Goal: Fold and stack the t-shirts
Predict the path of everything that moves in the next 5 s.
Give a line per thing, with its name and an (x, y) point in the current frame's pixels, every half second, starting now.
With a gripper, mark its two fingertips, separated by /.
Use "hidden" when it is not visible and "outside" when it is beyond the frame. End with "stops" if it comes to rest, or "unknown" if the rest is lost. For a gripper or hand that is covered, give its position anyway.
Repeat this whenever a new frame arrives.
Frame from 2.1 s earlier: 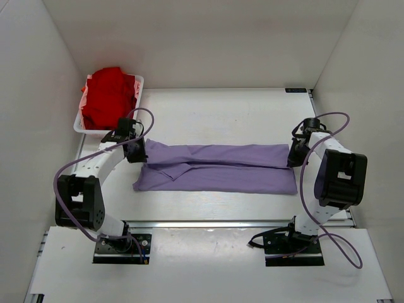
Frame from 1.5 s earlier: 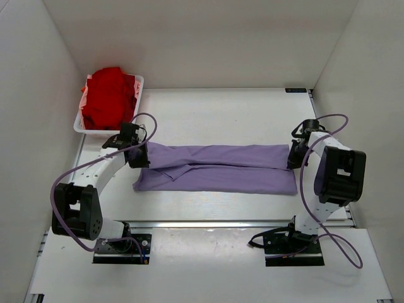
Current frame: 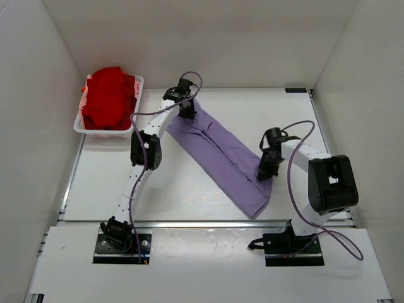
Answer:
purple t-shirt: (222, 158) (207, 161) (205, 158) (206, 158) (206, 157) (198, 155) (196, 154) (196, 154) (196, 154) (196, 154) (197, 159)
robot's left gripper: (193, 119)/(193, 119) (194, 116)/(194, 116) (188, 107)/(188, 107) (194, 108)/(194, 108) (184, 122)/(184, 122) (189, 116)/(189, 116) (186, 111)/(187, 110) (165, 184)/(171, 184) (167, 196)/(174, 195) (170, 208)/(176, 207) (174, 215)/(174, 215)
robot's right gripper: (258, 179)/(260, 179) (232, 198)/(233, 198) (237, 201)/(239, 201) (242, 181)/(243, 181) (238, 188)/(240, 188) (218, 195)/(220, 195) (216, 190)/(229, 187) (222, 199)/(236, 199) (217, 202)/(230, 205) (210, 205)/(221, 207) (218, 217)/(220, 217)

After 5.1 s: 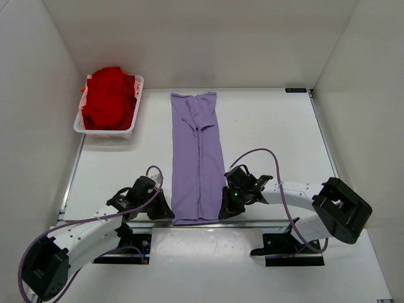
purple t-shirt: (198, 160) (197, 146) (197, 138) (197, 136) (198, 140) (199, 147) (201, 168) (201, 151) (200, 136) (199, 136) (209, 133)
robot's left gripper: (174, 216)/(174, 216) (174, 180)/(174, 180) (172, 139)/(177, 136) (170, 165)/(177, 161) (171, 174)/(177, 170) (175, 180)/(175, 180) (172, 205)/(172, 205) (175, 156)/(175, 156) (174, 117)/(179, 112) (173, 127)/(177, 123) (167, 130)/(171, 126)
robot's right gripper: (219, 218)/(221, 218) (216, 176)/(218, 176) (212, 135)/(219, 137) (225, 158)/(236, 162) (219, 172)/(228, 177) (222, 185)/(223, 185) (228, 211)/(229, 212) (228, 158)/(229, 159) (228, 114)/(239, 118) (220, 146)/(234, 151) (214, 137)/(215, 138)

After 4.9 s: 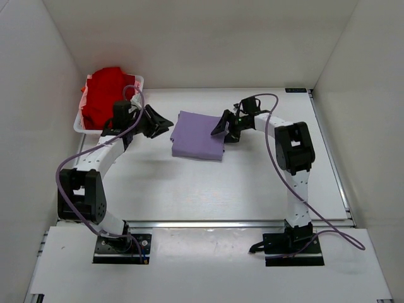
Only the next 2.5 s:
purple t-shirt: (199, 136) (232, 126) (277, 117) (297, 113) stops
robot's left gripper: (169, 128)/(172, 124) (166, 133)/(169, 128) (168, 132)/(172, 128) (173, 136)/(177, 131) (174, 138)/(179, 134) (175, 143)/(187, 134)
robot's right gripper: (212, 135)/(220, 142) (249, 127)/(251, 128) (294, 119)/(296, 118) (316, 116)/(318, 115) (310, 109)/(328, 107) (285, 88)/(311, 85)

